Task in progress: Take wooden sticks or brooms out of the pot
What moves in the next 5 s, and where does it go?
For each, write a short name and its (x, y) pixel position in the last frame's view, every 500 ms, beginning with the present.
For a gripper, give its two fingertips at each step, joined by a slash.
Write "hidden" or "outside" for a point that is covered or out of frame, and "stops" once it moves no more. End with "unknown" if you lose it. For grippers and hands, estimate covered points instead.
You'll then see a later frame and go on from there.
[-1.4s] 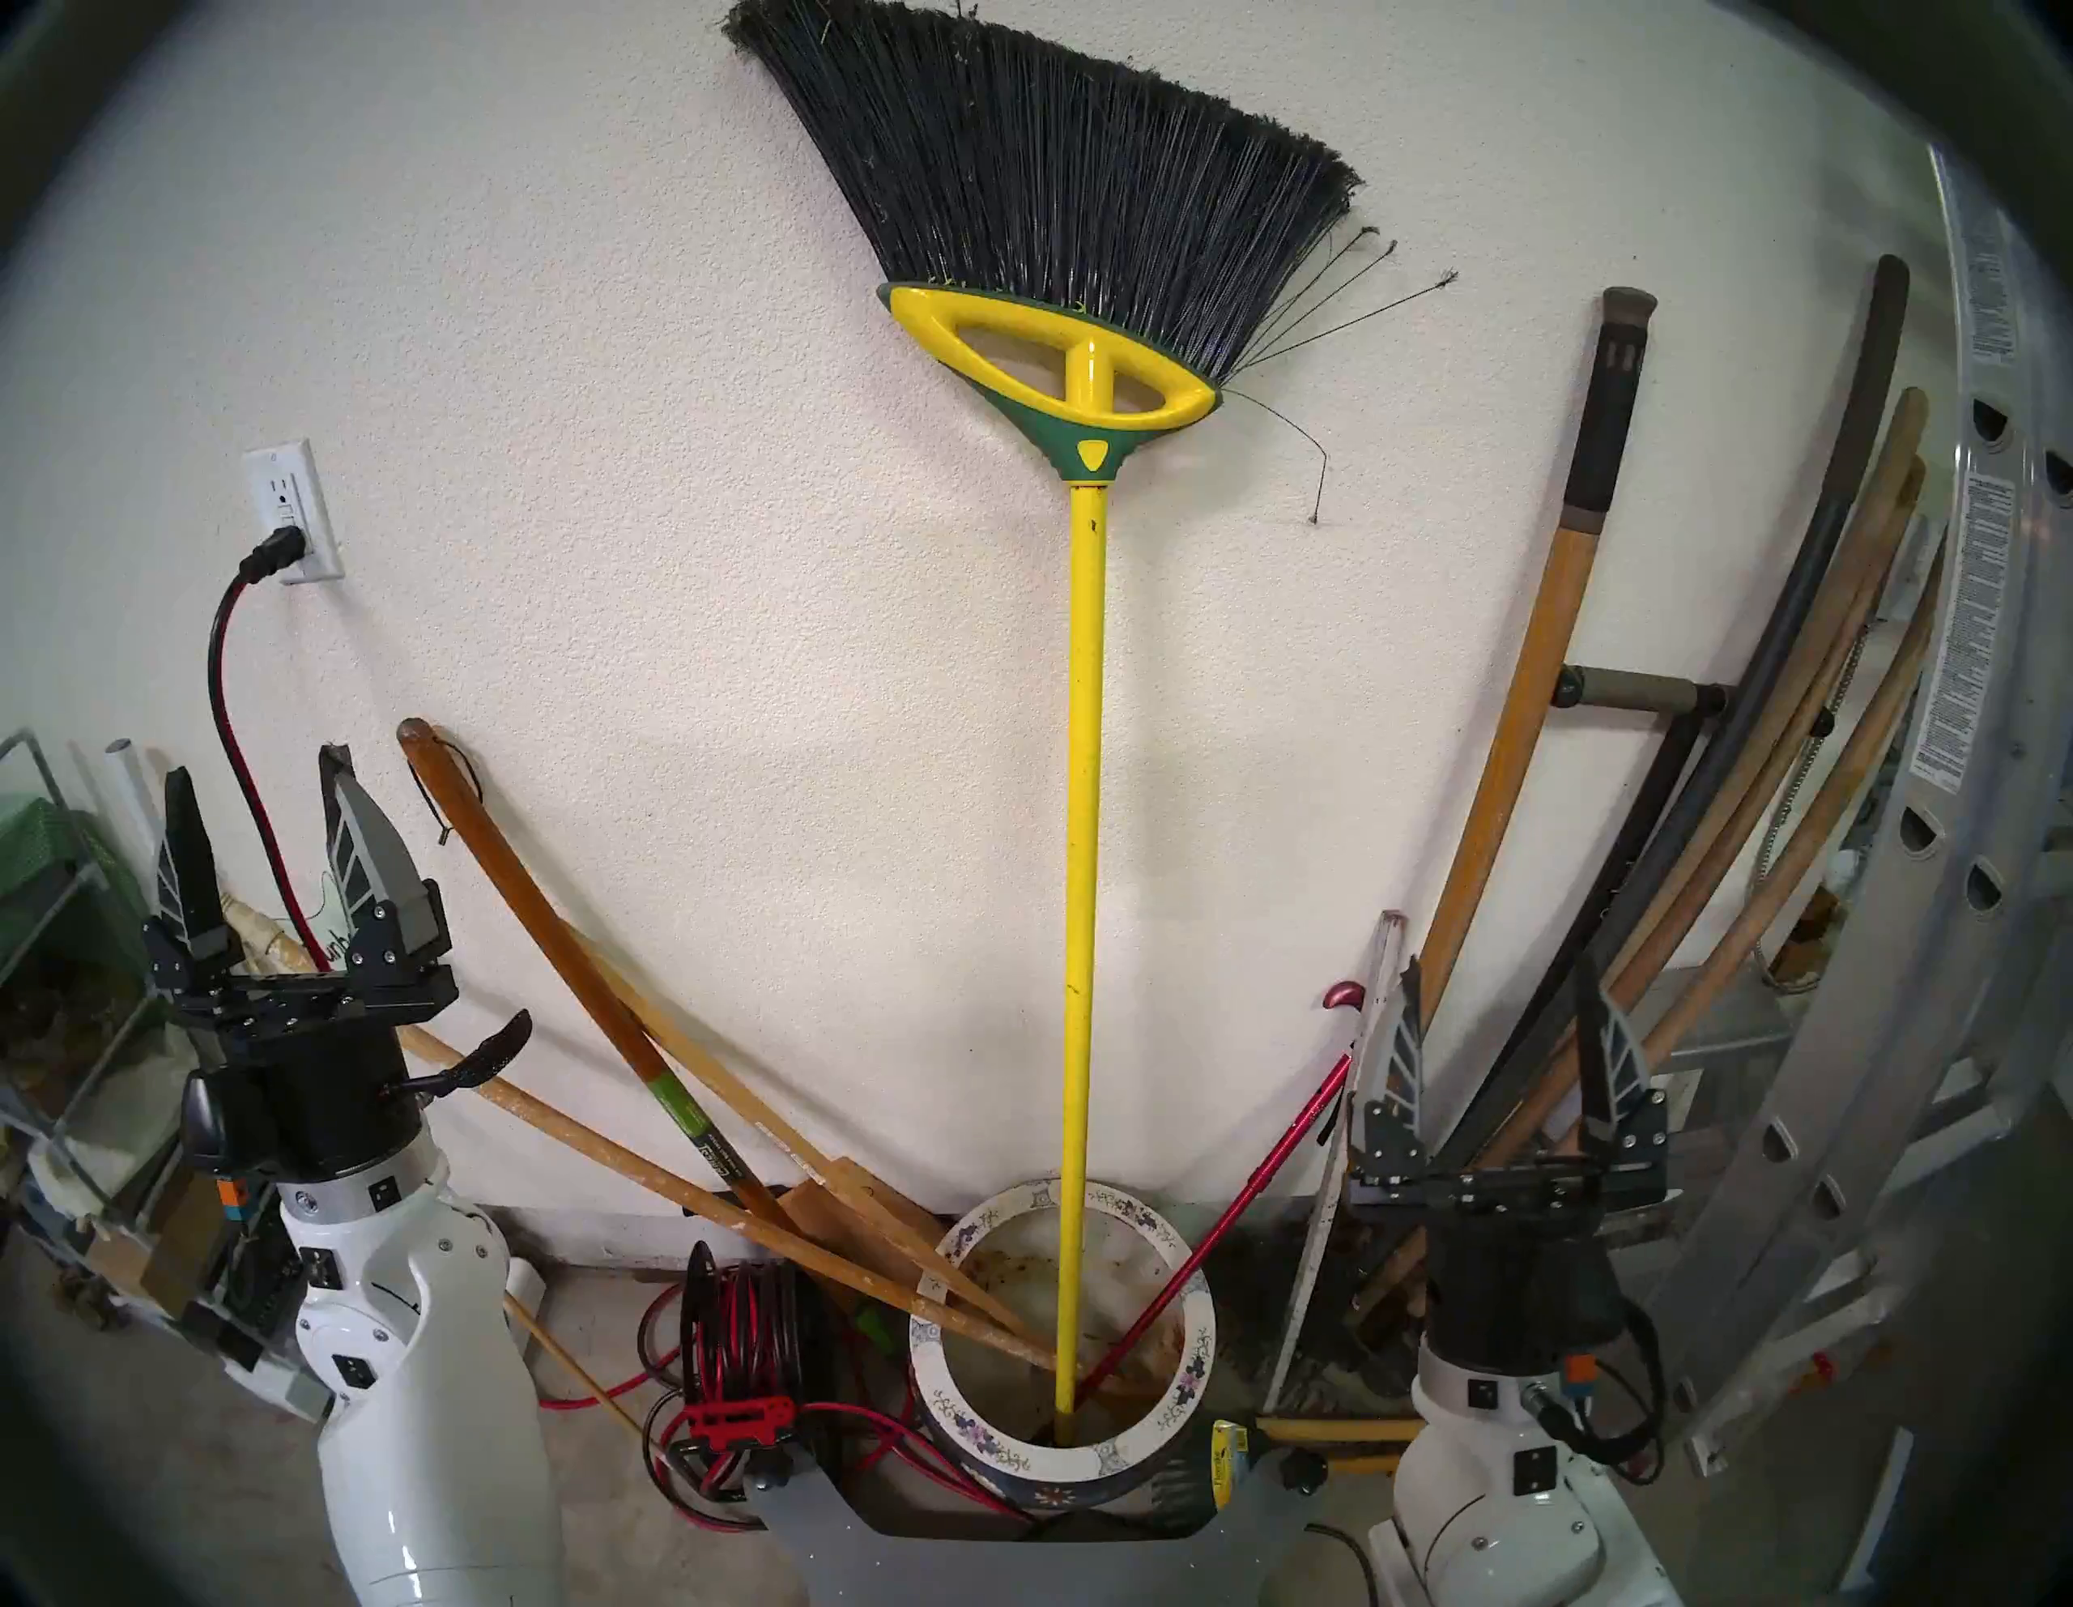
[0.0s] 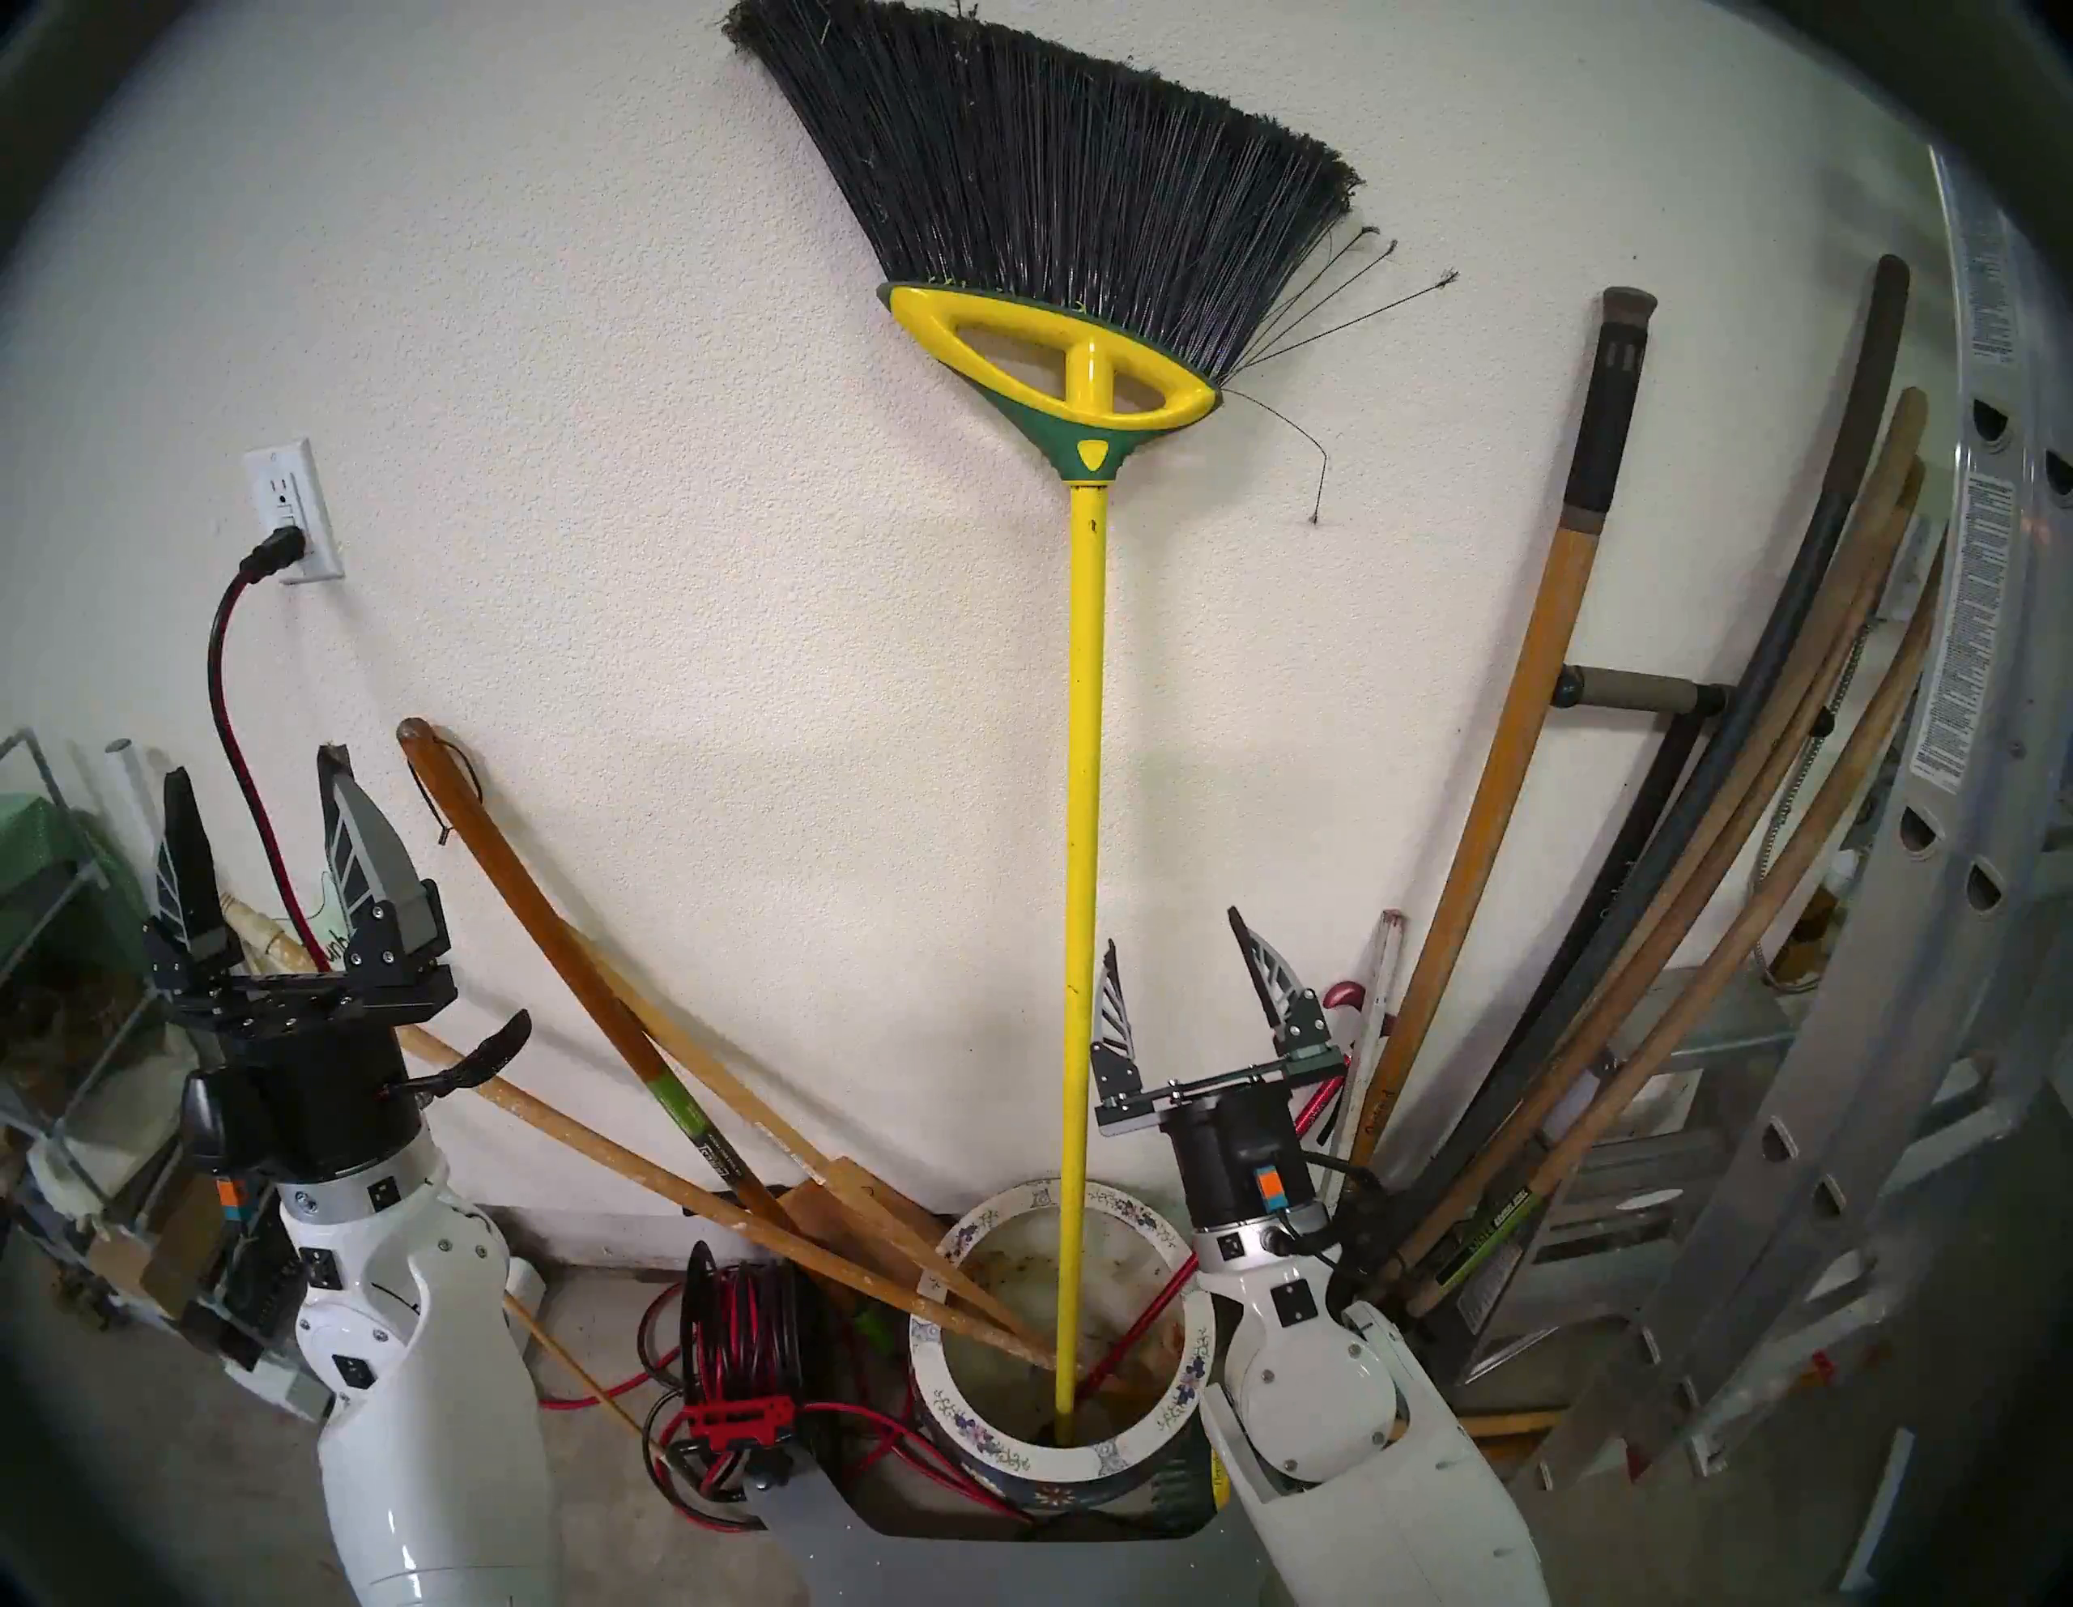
yellow broom with black bristles: (1085, 648) (1085, 648) (1085, 648) (1085, 648) (1085, 648) (1114, 651) (1151, 658) (1195, 667) (1269, 679) (1278, 692) (1213, 697)
robot's left gripper: (185, 783)/(314, 762) (184, 783)/(314, 762) (184, 784)/(313, 762) (184, 784)/(313, 762) (187, 782)/(319, 762) (189, 782)/(321, 762) (189, 781)/(322, 762) (189, 781)/(322, 761) (219, 770)/(345, 762) (219, 704)/(274, 696) (404, 745)/(421, 758)
robot's right gripper: (1219, 914)/(1103, 943) (1155, 866)/(1049, 897) (1128, 815)/(1026, 840) (1111, 801)/(1014, 817) (1127, 791)/(1029, 802) (1122, 832)/(1086, 833) (1121, 854)/(1102, 854) (1172, 877)/(1153, 876) (1222, 908)/(1203, 908) (1205, 930)/(1187, 932) (1132, 962)/(1113, 967)

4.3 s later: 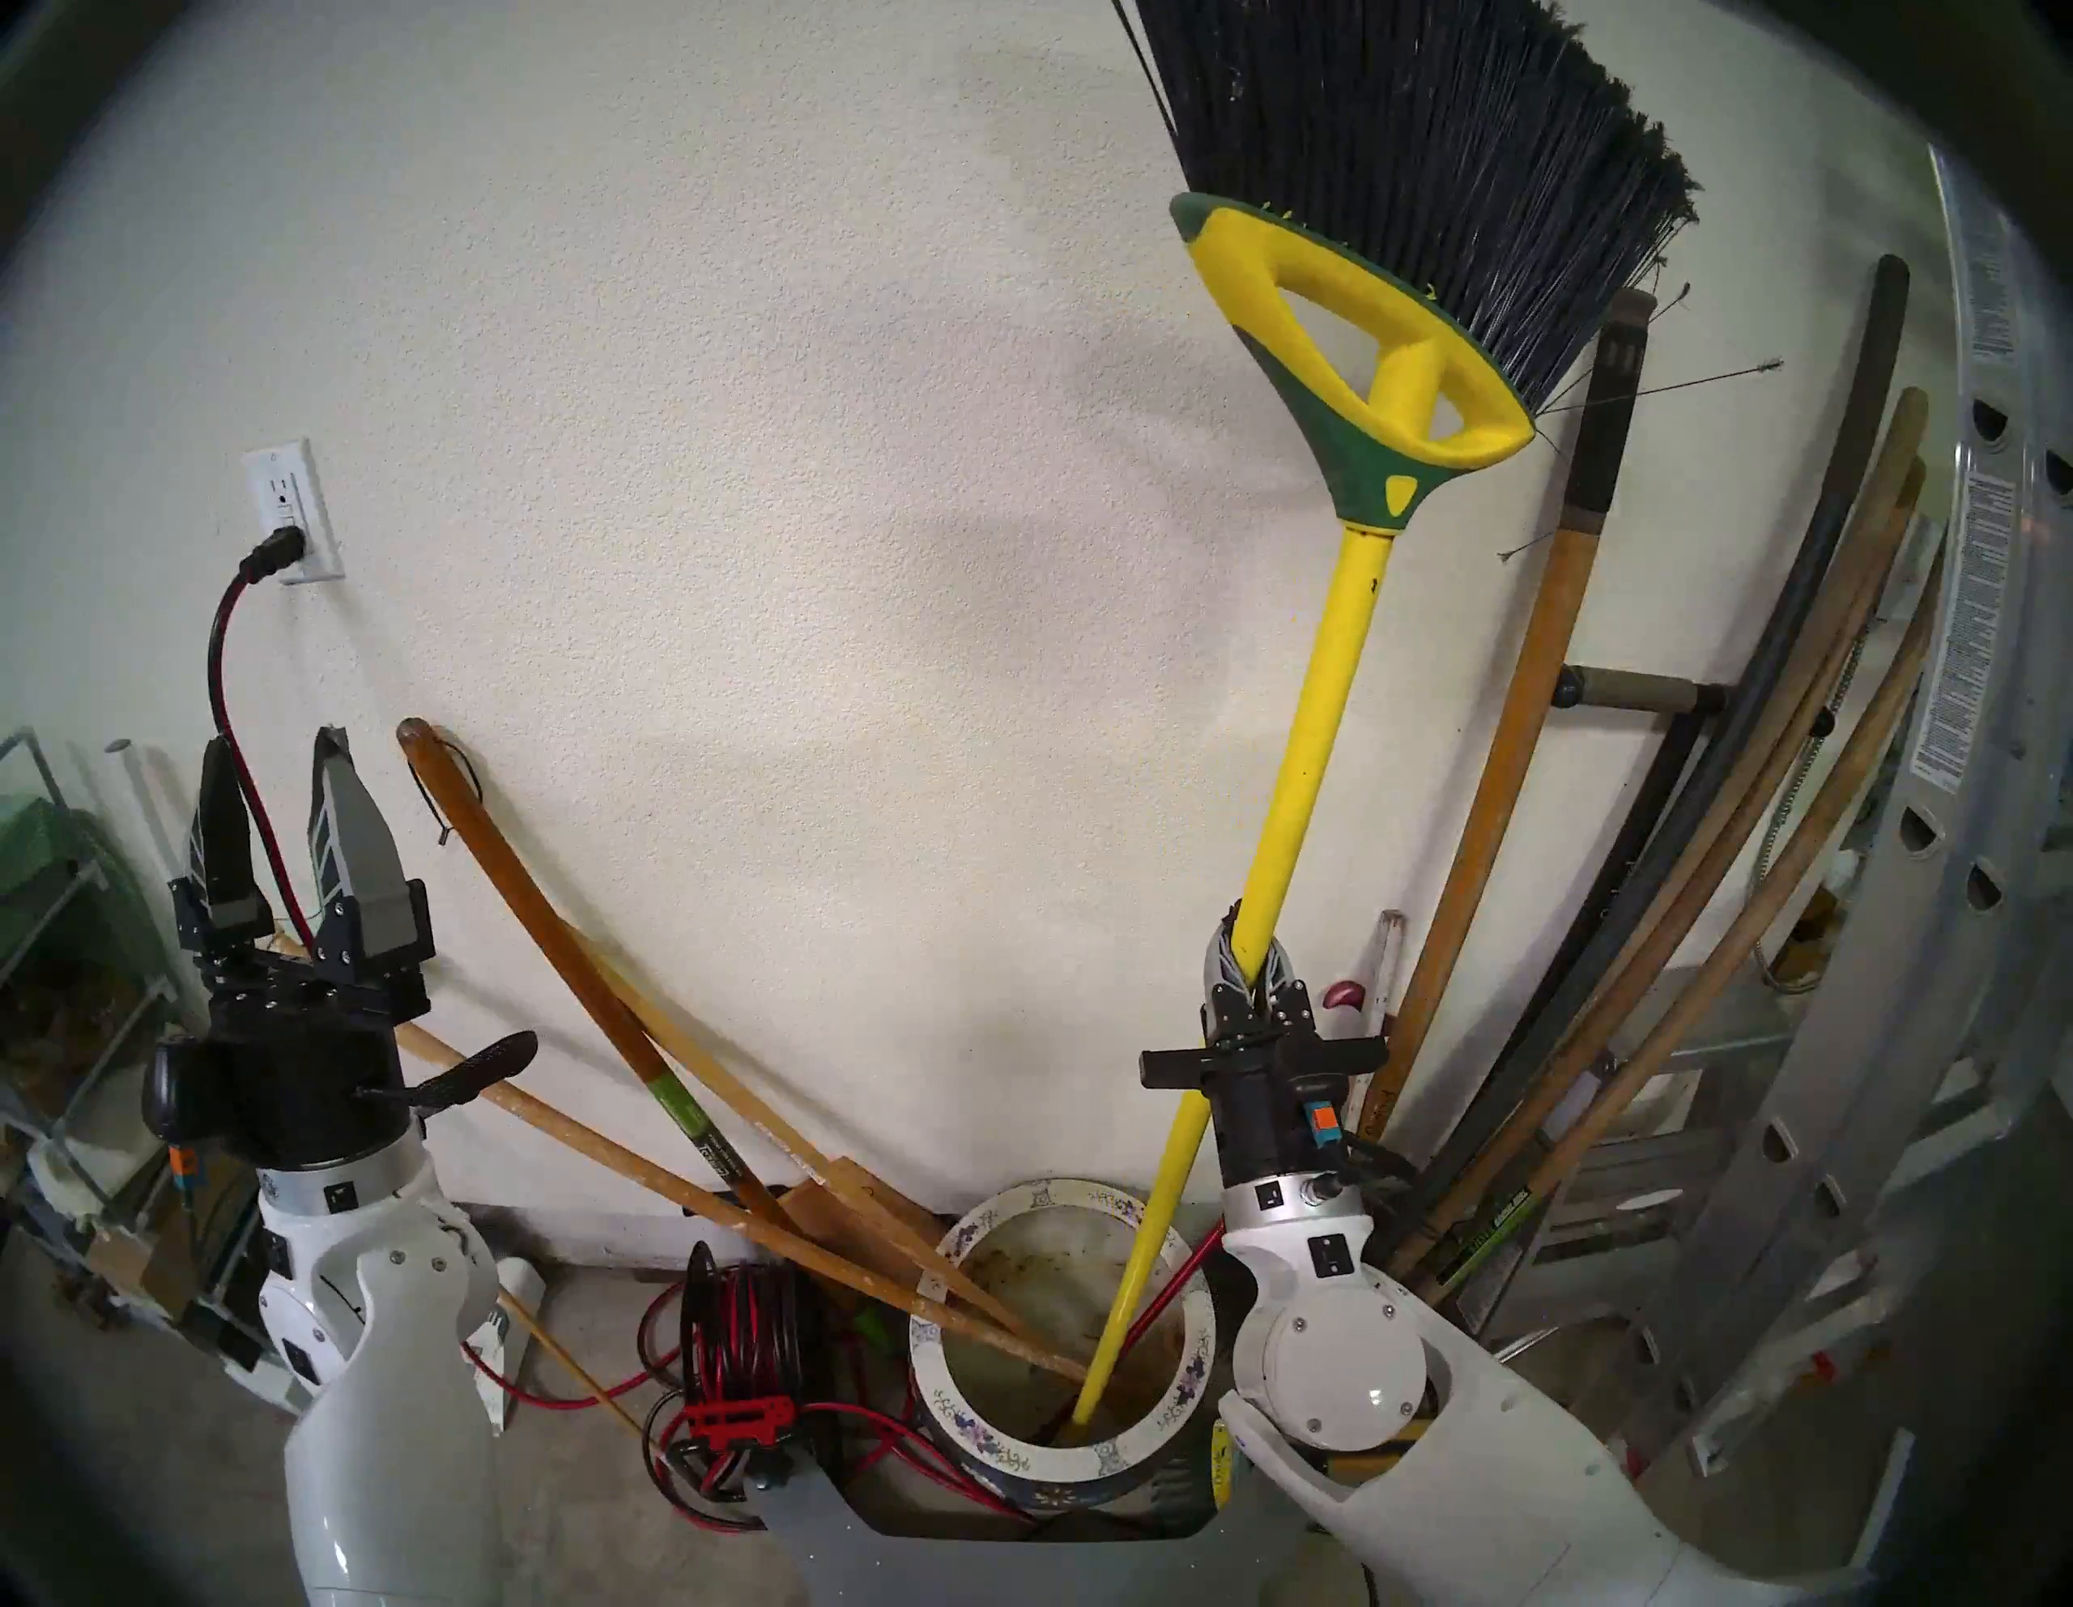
yellow broom with black bristles: (1322, 687) (1227, 697) (1192, 697) (1186, 693) (1223, 685) (1252, 676) (1223, 669) (1223, 650) (1229, 628) (1217, 620) (1282, 608)
robot's left gripper: (219, 745)/(309, 737) (300, 671)/(319, 678) (513, 881)/(542, 894) (646, 992)/(675, 1027) (875, 1092)/(903, 1140) (977, 1180)/(1009, 1245) (996, 1152)/(1049, 1211) (1077, 1188)/(1128, 1260) (1083, 1171)/(1136, 1241) (1083, 1153)/(1139, 1218) (1096, 1140)/(1108, 1152)
robot's right gripper: (1238, 914)/(1220, 915) (1142, 961)/(1123, 965) (1142, 945)/(1123, 950) (1154, 930)/(1135, 933) (1183, 914)/(1166, 915) (1195, 902)/(1177, 902) (1161, 903)/(1144, 903) (1163, 884)/(1145, 884) (1166, 872)/(1149, 871) (1140, 885)/(1122, 885) (1180, 863)/(1163, 863)

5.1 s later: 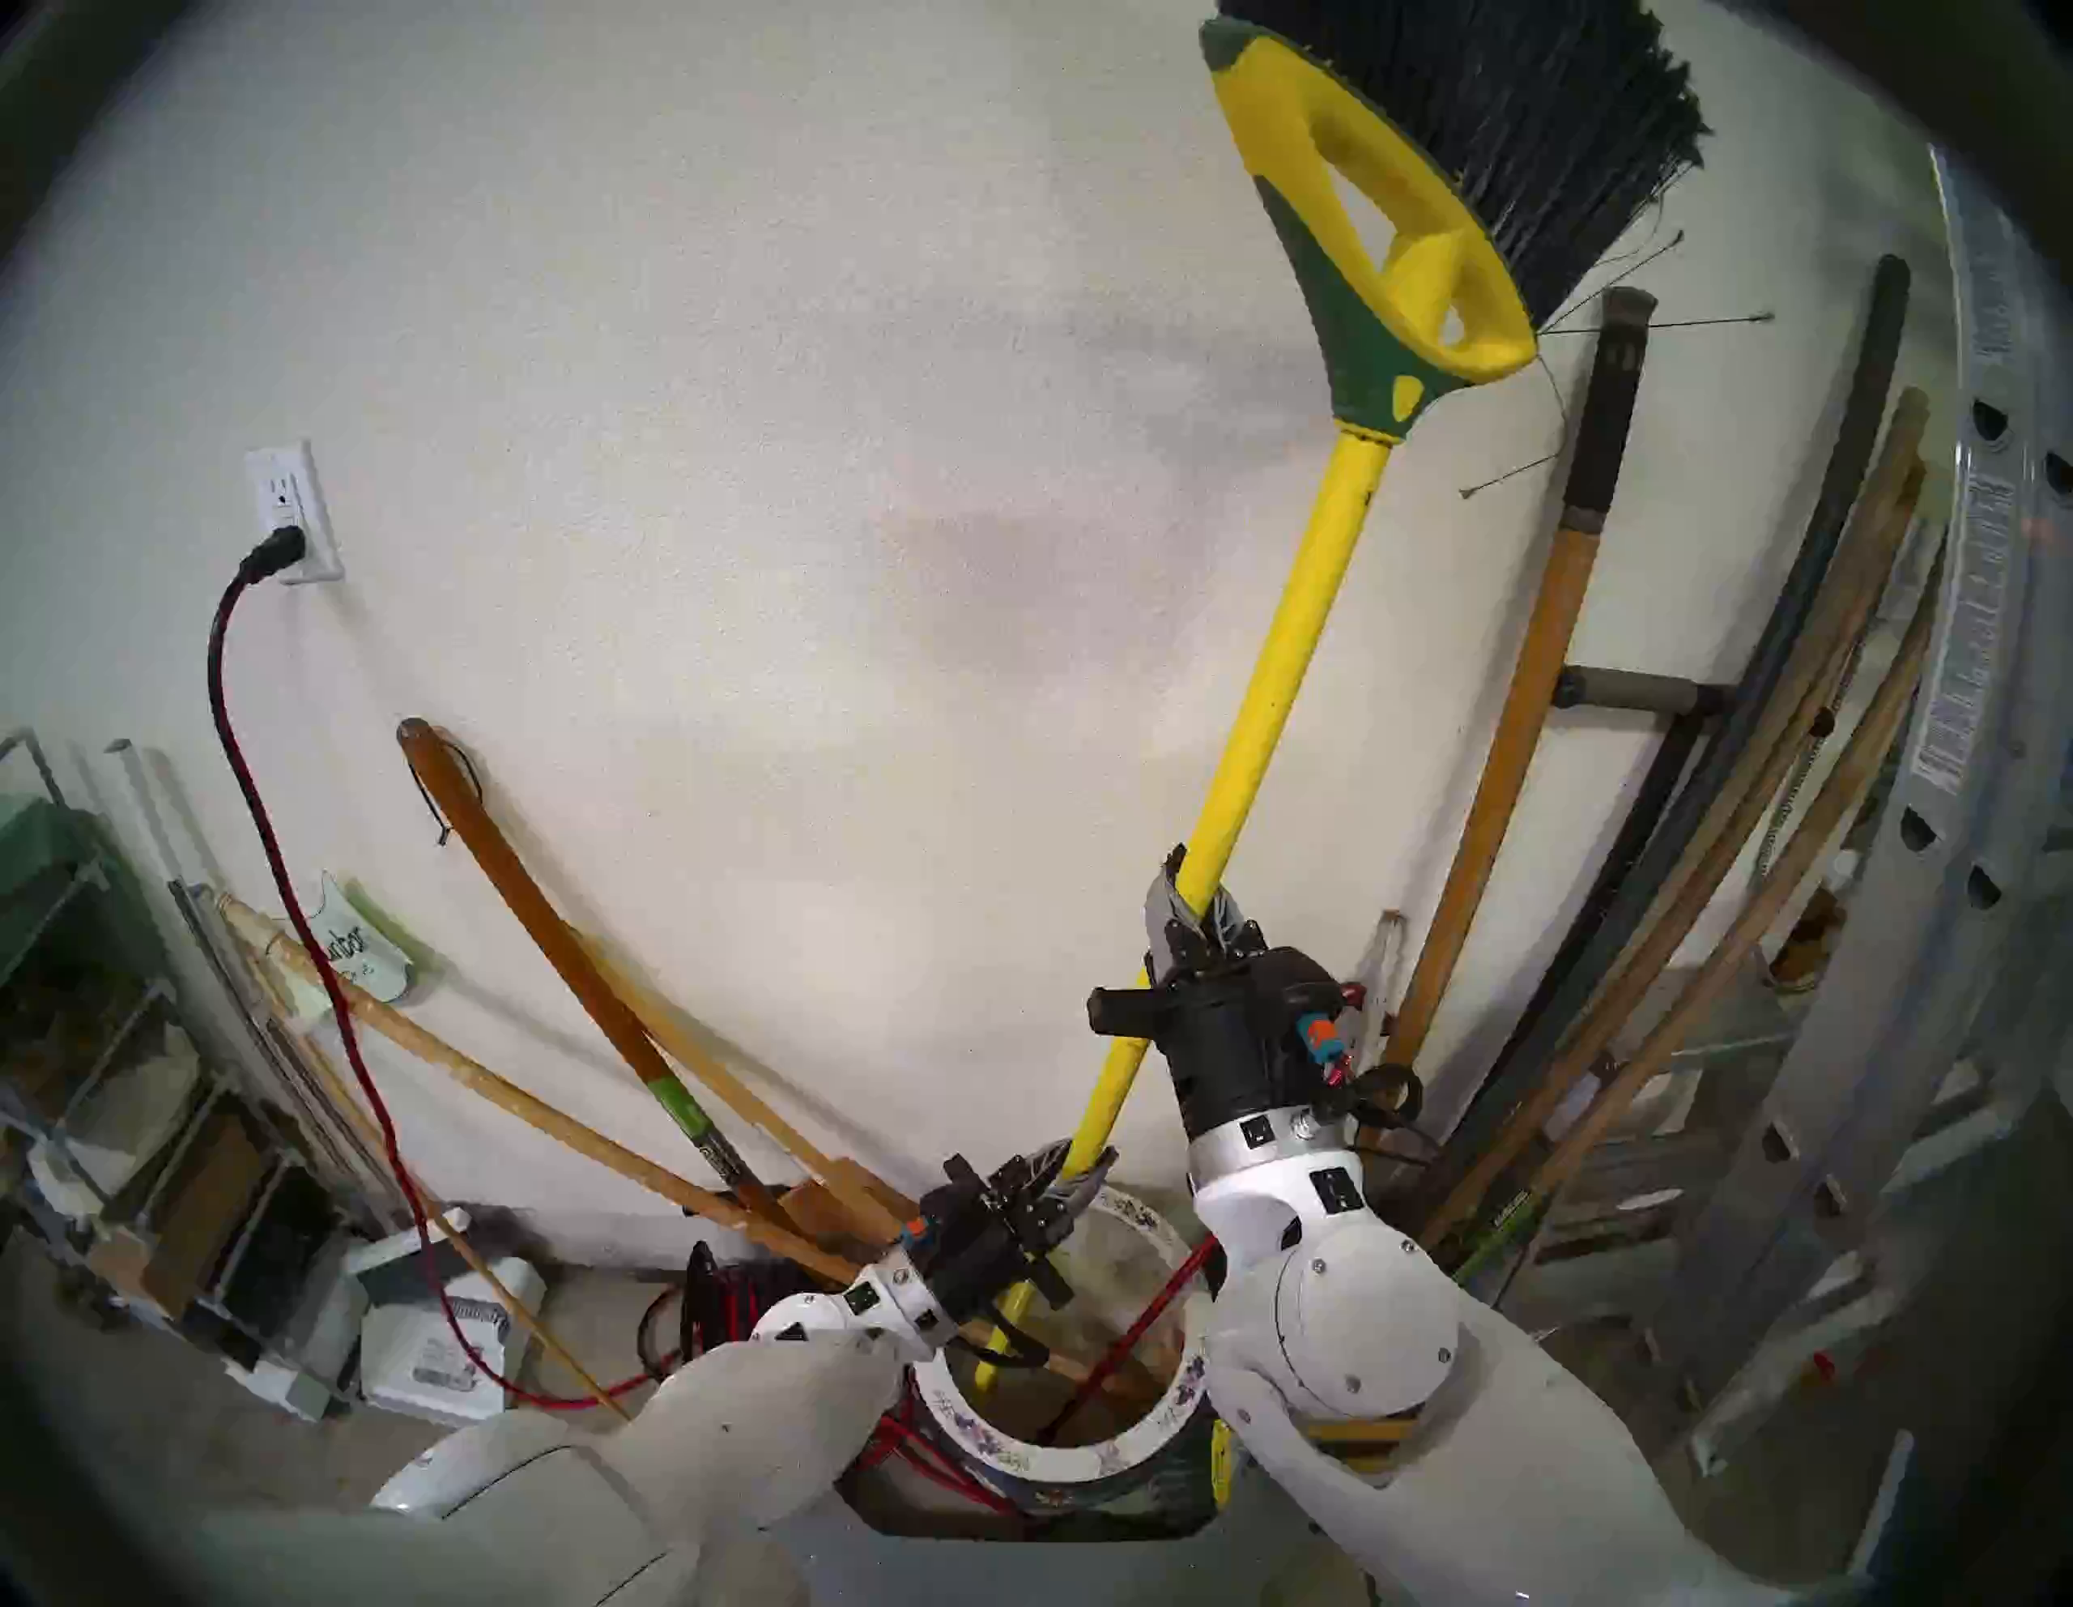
yellow broom with black bristles: (1299, 606) (1312, 506) (1243, 419) (1204, 360) (1166, 301) (1124, 298) (1075, 308) (1007, 315) (907, 320) (805, 328) (744, 330)
long light wooden stick: (635, 1163) (689, 1157) stops
robot's left gripper: (1087, 1123)/(1100, 1135) (1069, 1046)/(1084, 1056) (1040, 1026)/(1056, 1033) (1040, 981)/(1056, 987) (1022, 955)/(1040, 960) (1008, 955)/(1025, 961) (990, 965)/(1008, 970) (965, 972)/(983, 976) (932, 973)/(950, 976) (900, 971)/(919, 975) (881, 969)/(900, 973)
robot's right gripper: (1181, 855)/(1164, 854) (1177, 756)/(1159, 755) (1123, 709)/(1104, 710) (1116, 629)/(1097, 630) (1081, 602)/(1062, 604) (1048, 608)/(1029, 610) (1010, 629)/(991, 633) (961, 645)/(942, 649) (895, 654)/(874, 658) (829, 661)/(808, 667) (793, 664)/(771, 670)

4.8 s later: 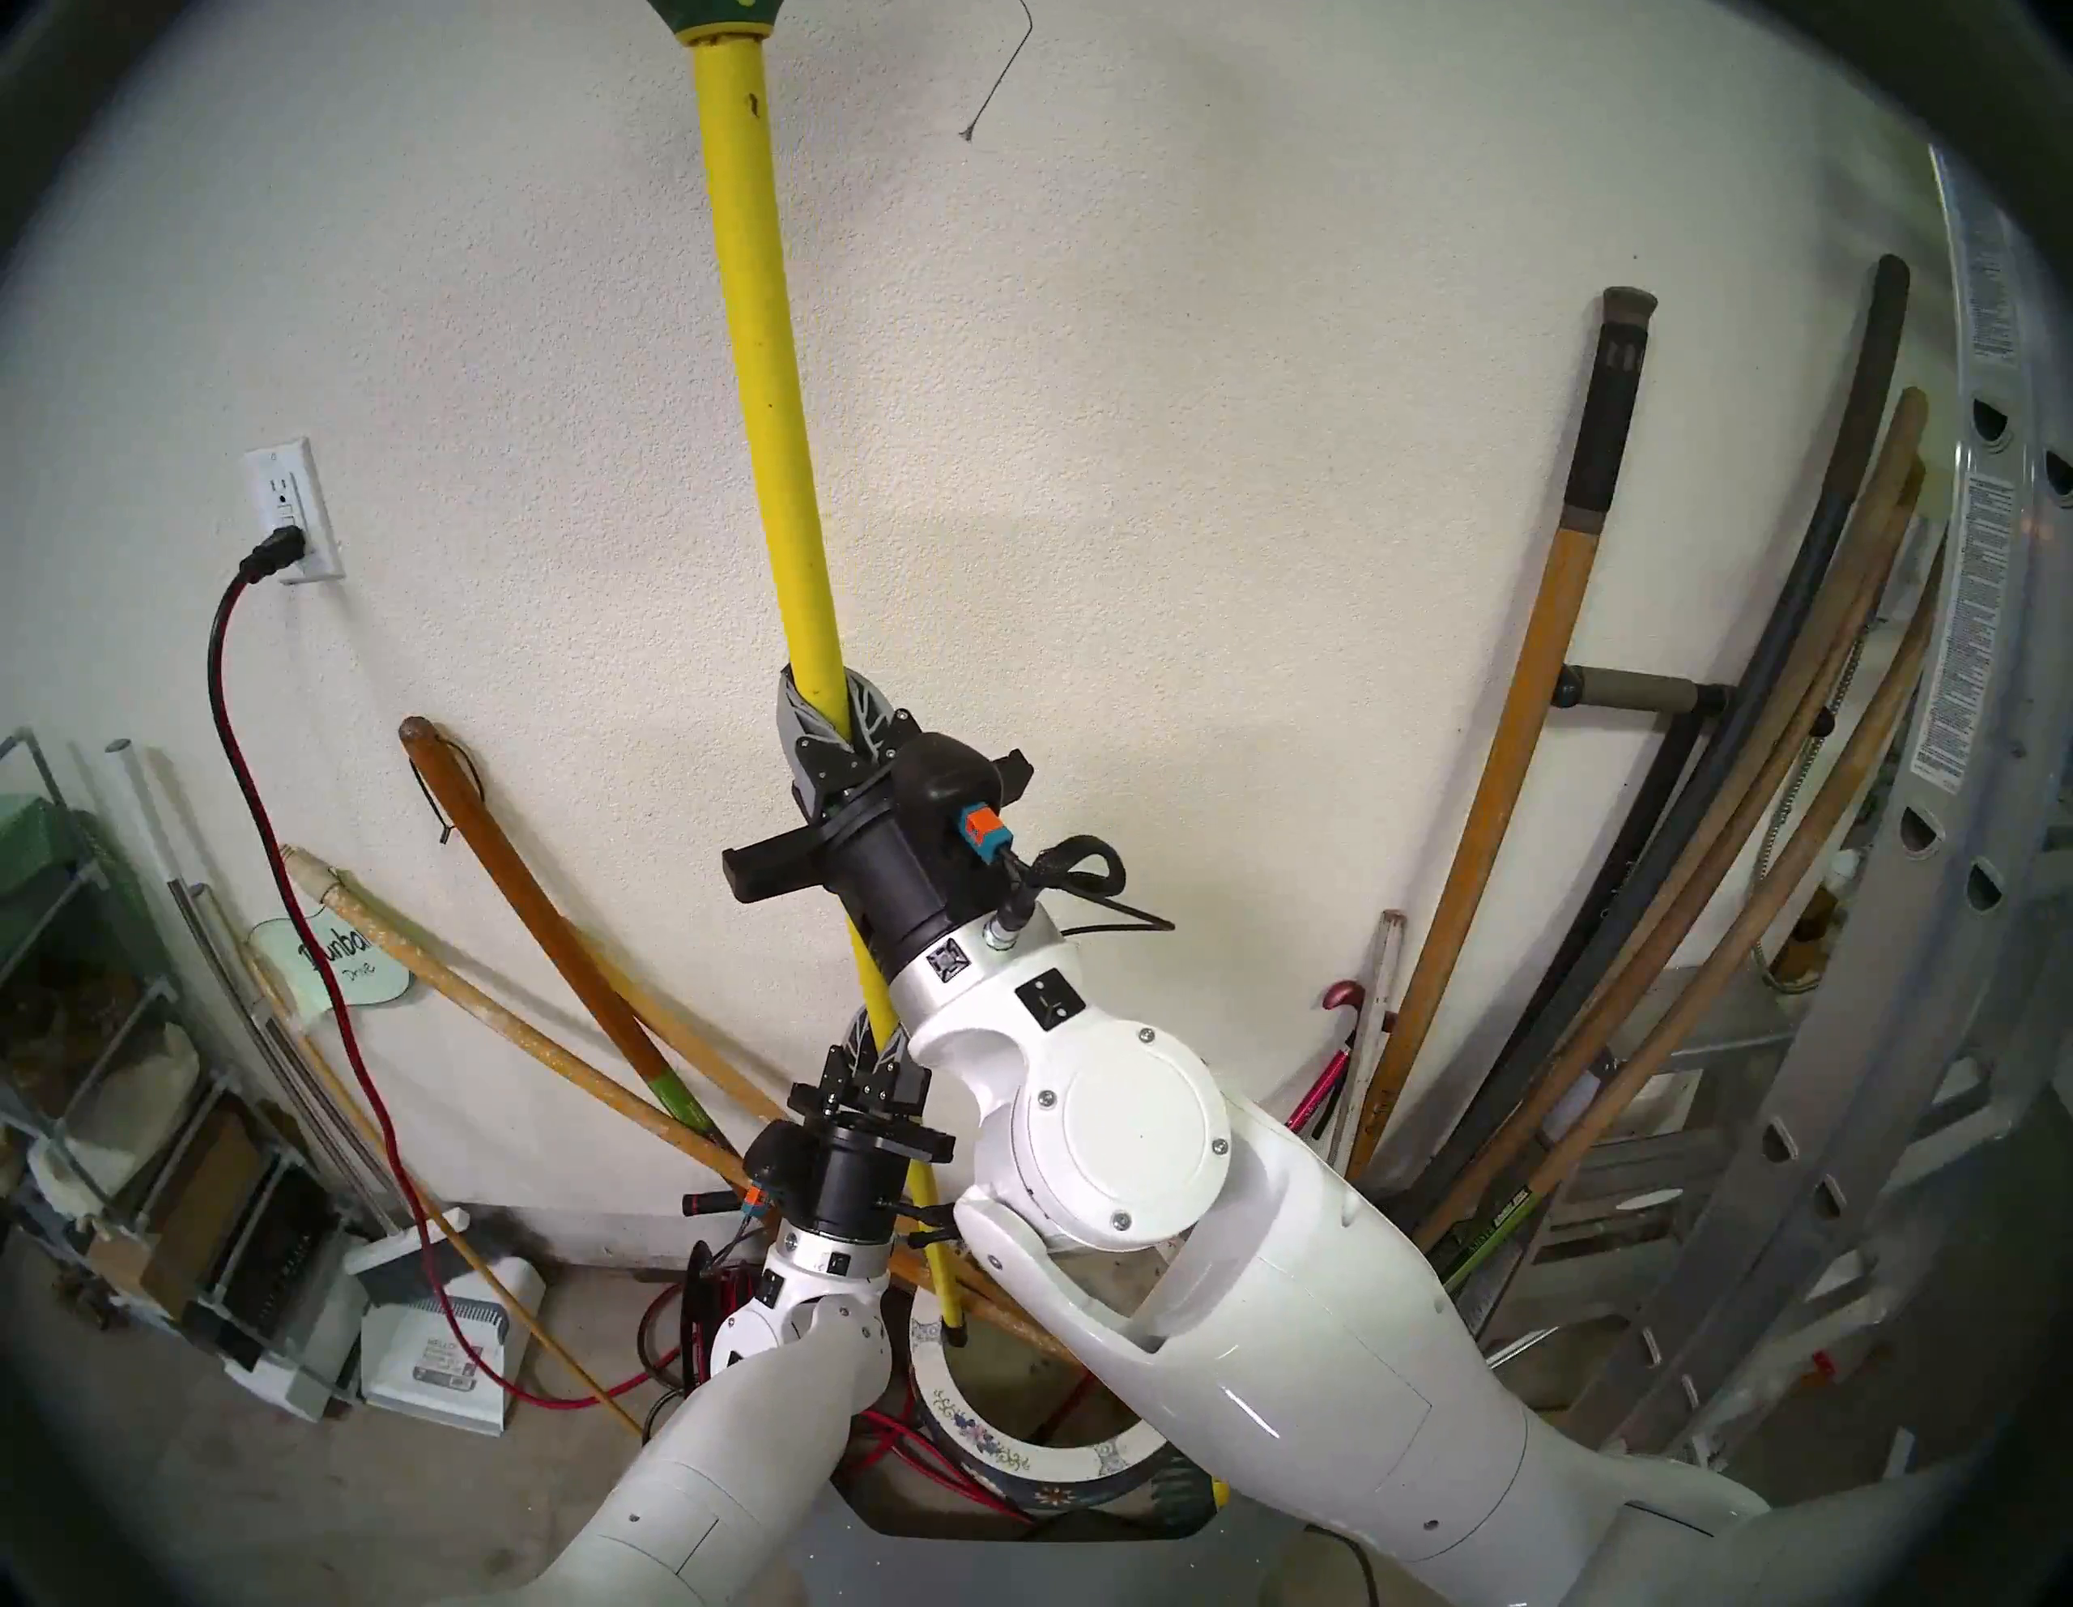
yellow broom with black bristles: (761, 330) (719, 330) (741, 325) (810, 254) (862, 195) (822, 191) (760, 198) (689, 190) (611, 171) (533, 153) (452, 173)
robot's left gripper: (888, 970)/(907, 973) (875, 965)/(894, 969) (877, 957)/(899, 959) (889, 913)/(912, 914) (901, 868)/(927, 869) (885, 870)/(912, 871) (860, 871)/(887, 872) (820, 845)/(848, 847) (780, 806)/(810, 810) (724, 769)/(754, 773) (666, 777)/(697, 781)
robot's right gripper: (805, 663)/(783, 669) (779, 660)/(757, 667) (796, 646)/(774, 653) (839, 564)/(817, 570) (879, 489)/(855, 495) (851, 498)/(827, 505) (801, 511)/(777, 517) (732, 491)/(708, 498) (665, 439)/(641, 446) (590, 381)/(564, 389) (494, 398)/(468, 406)

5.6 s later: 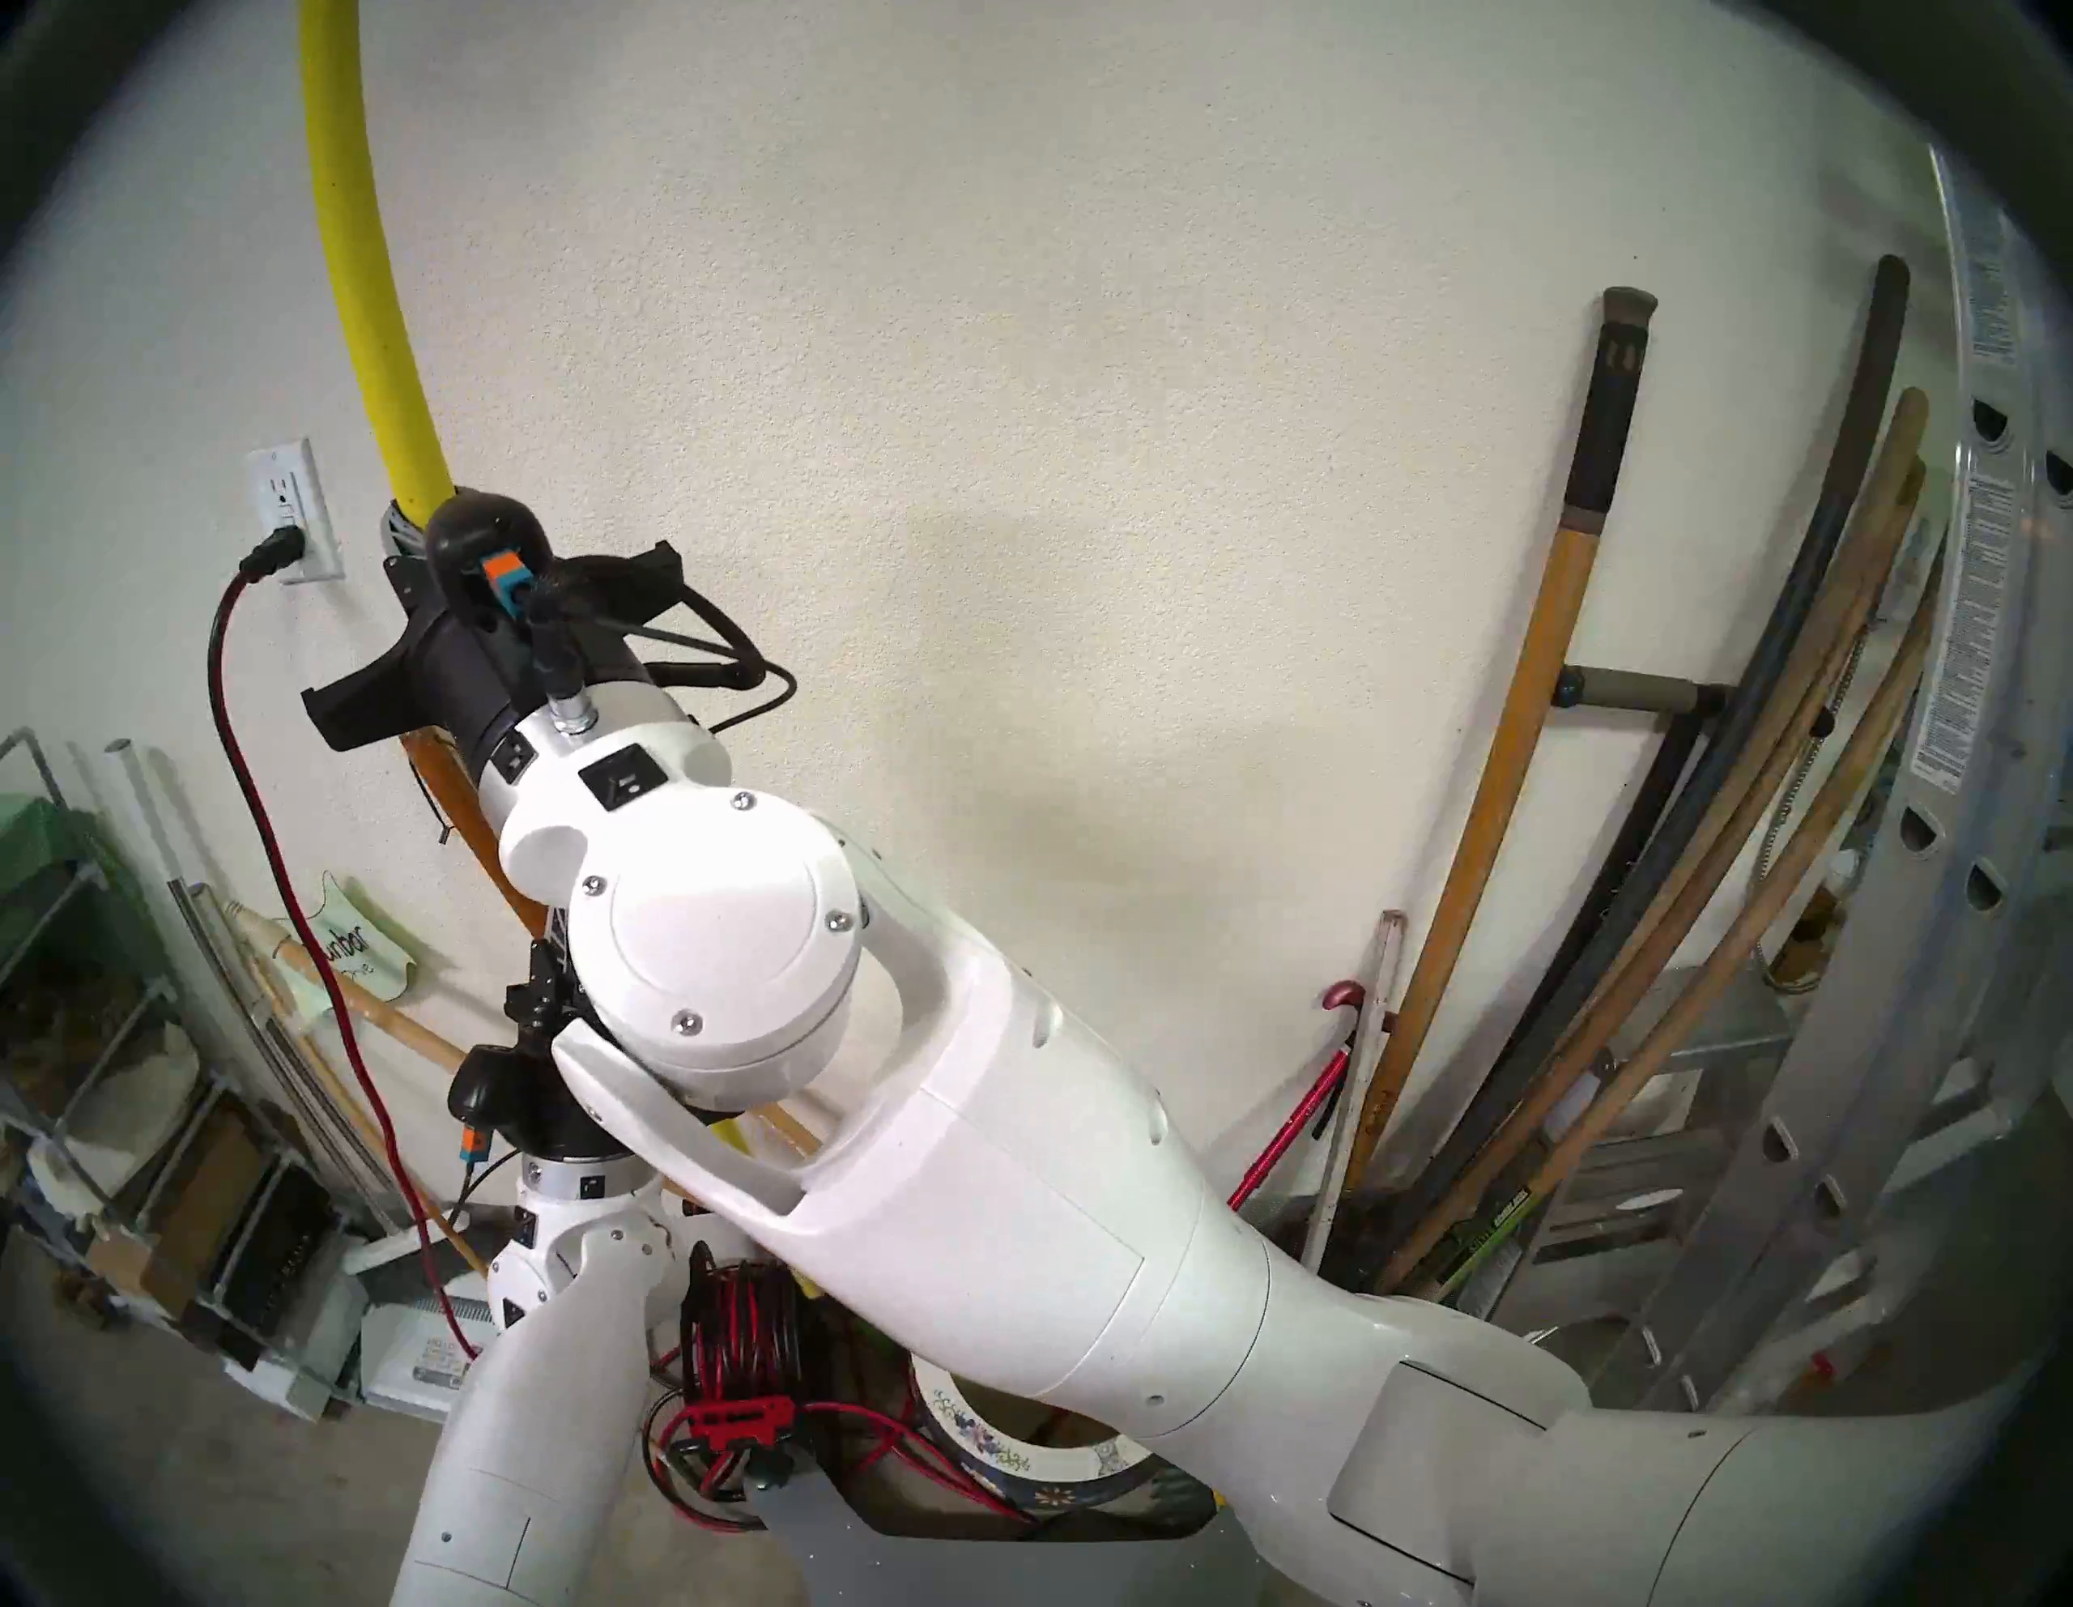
yellow broom with black bristles: (353, 227) (427, 298) (421, 373) (476, 476) (546, 468) (558, 446) (674, 430) (690, 425) (683, 424) (672, 423) (629, 427)
robot's left gripper: (583, 845)/(606, 847) (611, 907)/(631, 907) (638, 965)/(655, 960) (676, 1006)/(692, 998) (704, 1004)/(720, 996) (698, 1001)/(714, 991) (667, 968)/(678, 958) (640, 965)/(642, 963) (591, 970)/(592, 968) (506, 957)/(507, 955) (423, 951)/(424, 949)
robot's right gripper: (427, 498)/(402, 508) (493, 578)/(470, 586) (531, 697)/(509, 706) (597, 785)/(577, 793) (649, 777)/(628, 786) (642, 759)/(622, 769) (713, 708)/(695, 717) (720, 687)/(703, 695) (708, 676)/(691, 684) (701, 662)/(685, 670) (663, 655)/(648, 663)

